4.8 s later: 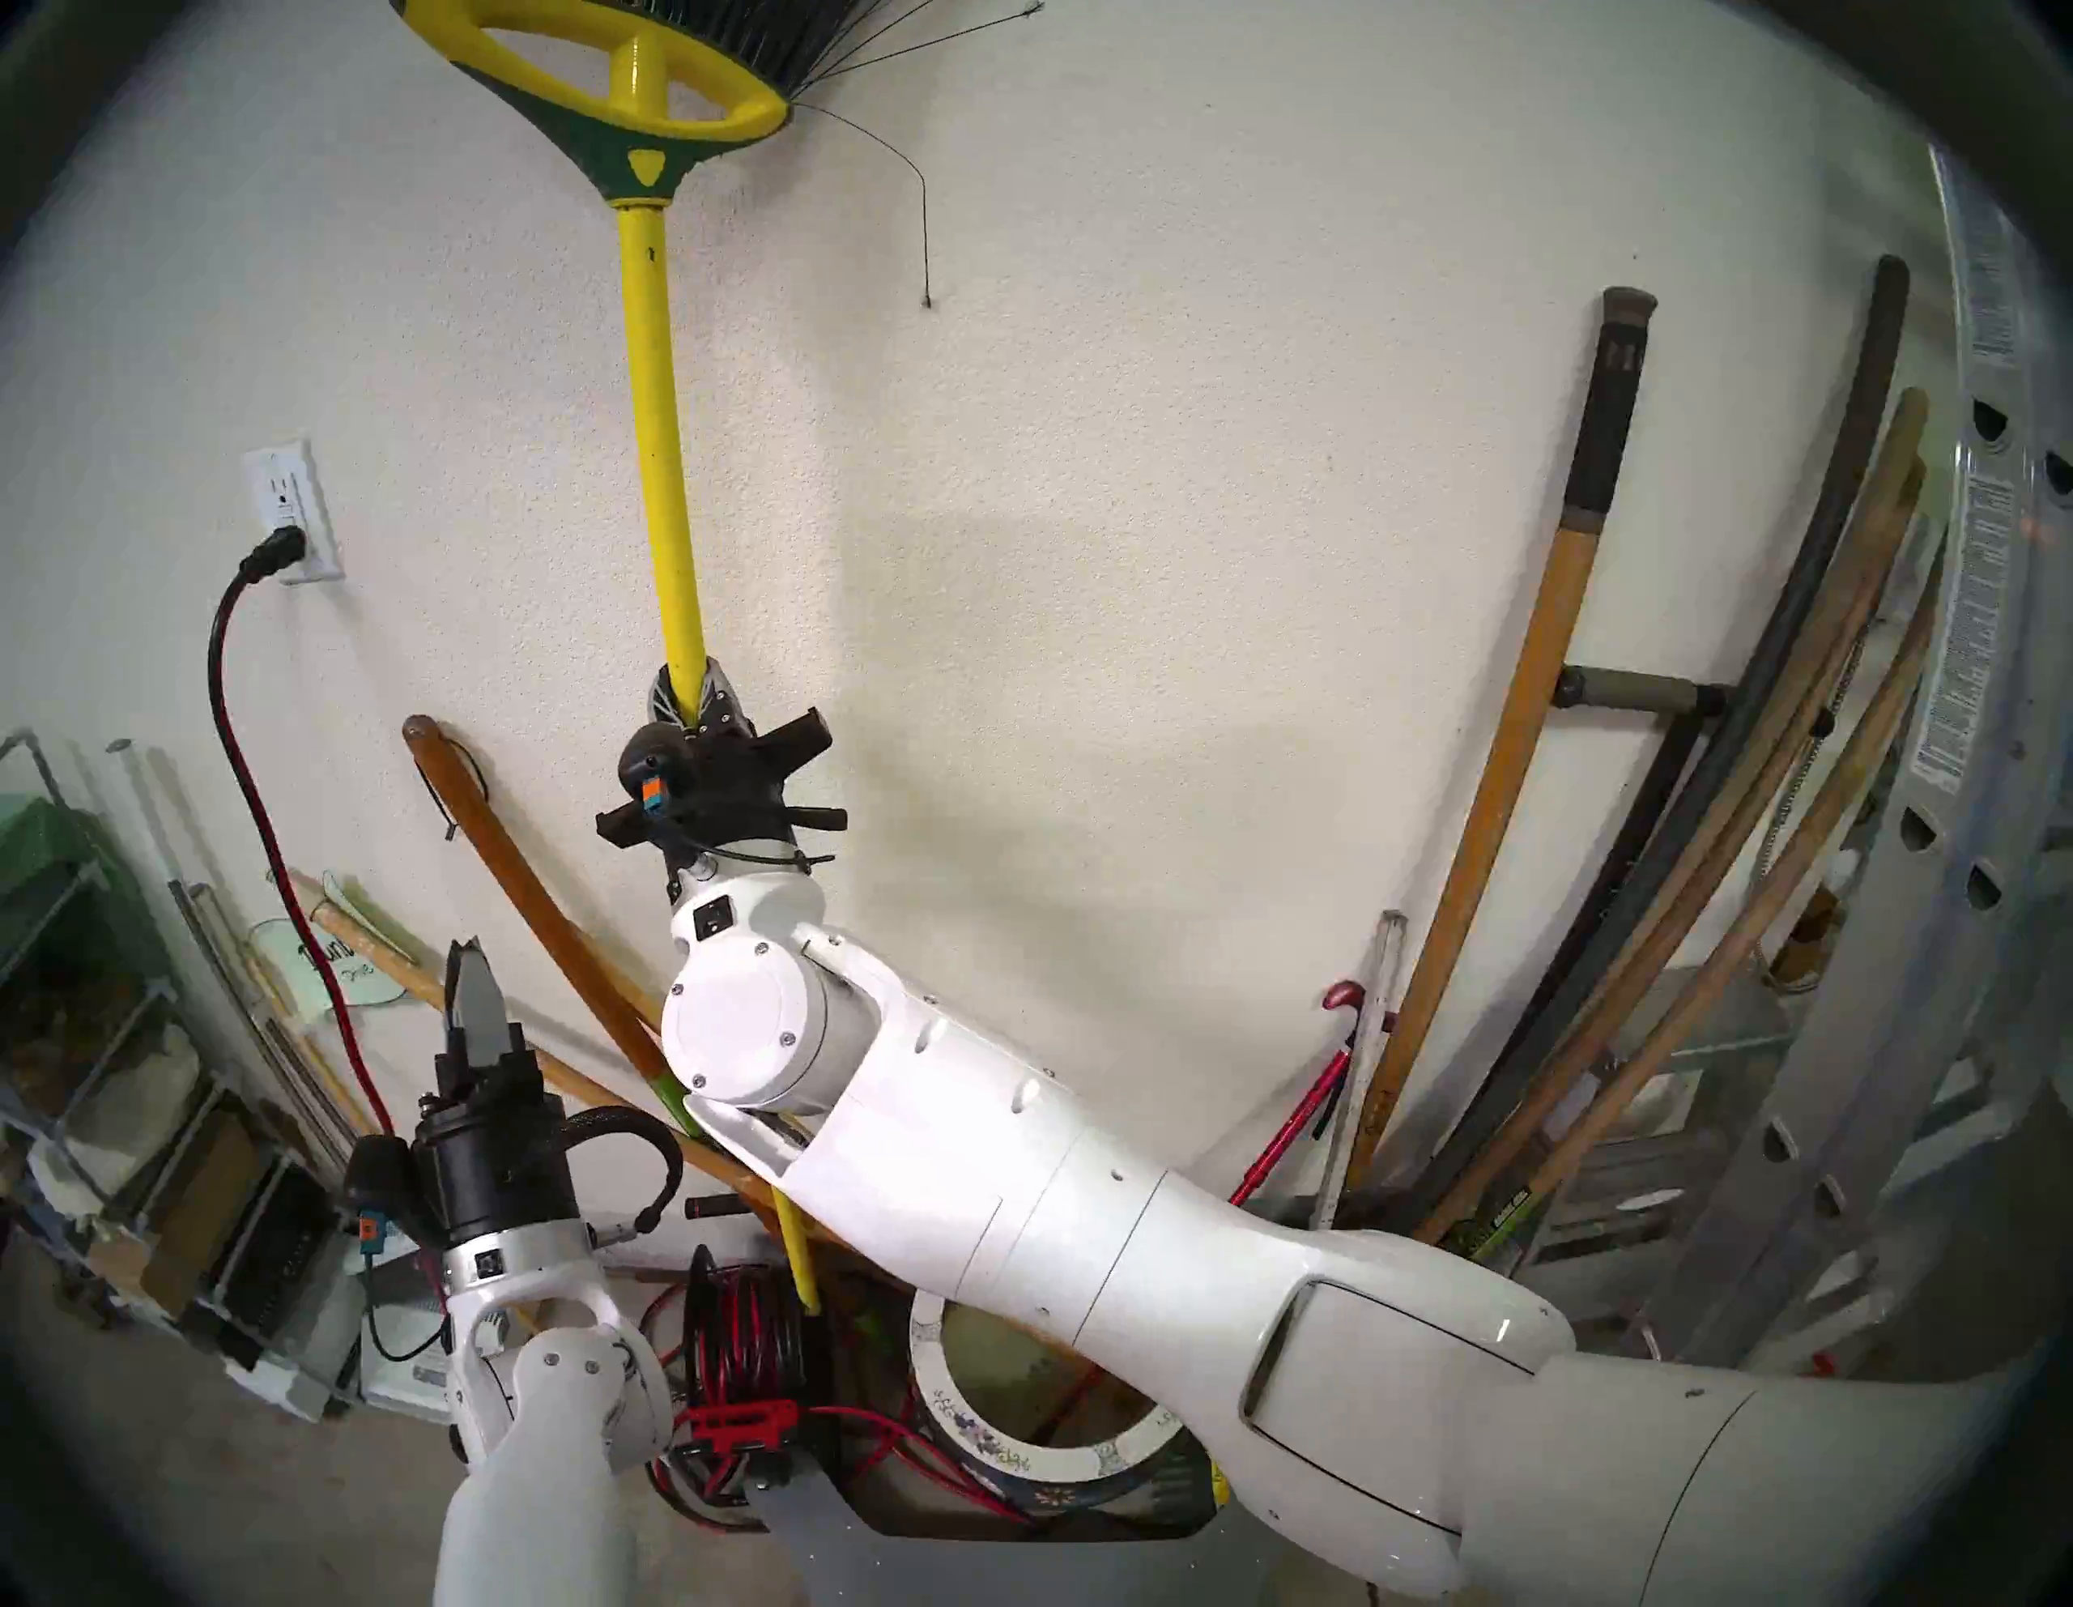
yellow broom with black bristles: (654, 421) (592, 435) (589, 478) (627, 539) (665, 601) (689, 629) (703, 635) (721, 631) (712, 634) (680, 642) (683, 642)
robot's left gripper: (453, 950)/(455, 948) (380, 957)/(381, 955) (327, 979)/(327, 977) (316, 992)/(316, 990) (338, 989)/(338, 987) (330, 974)/(330, 972) (319, 965)/(319, 963) (331, 956)/(332, 954) (347, 951)/(347, 949) (363, 957)/(363, 955) (394, 939)/(395, 937)
robot's right gripper: (682, 657)/(667, 665) (631, 654)/(617, 663) (669, 761)/(659, 770) (705, 774)/(695, 786) (729, 796)/(719, 808) (740, 808)/(730, 819) (758, 800)/(748, 810) (825, 763)/(761, 820) (809, 778)/(726, 825) (818, 799)/(727, 839) (791, 829)/(693, 871)

